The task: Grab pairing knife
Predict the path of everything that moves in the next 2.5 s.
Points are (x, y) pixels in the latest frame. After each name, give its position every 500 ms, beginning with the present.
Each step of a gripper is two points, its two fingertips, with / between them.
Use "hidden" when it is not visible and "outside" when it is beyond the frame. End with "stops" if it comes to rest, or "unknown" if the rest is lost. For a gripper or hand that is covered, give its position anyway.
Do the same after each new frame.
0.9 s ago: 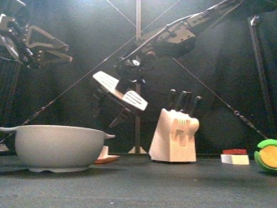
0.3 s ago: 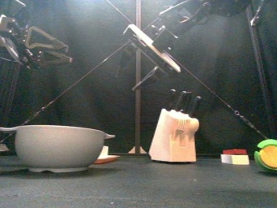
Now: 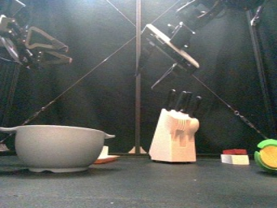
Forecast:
right gripper: (136, 76)/(152, 88) (164, 65)/(183, 73) (192, 70)/(210, 78) (196, 86)/(214, 93) (196, 95)/(211, 100) (195, 102)/(207, 105)

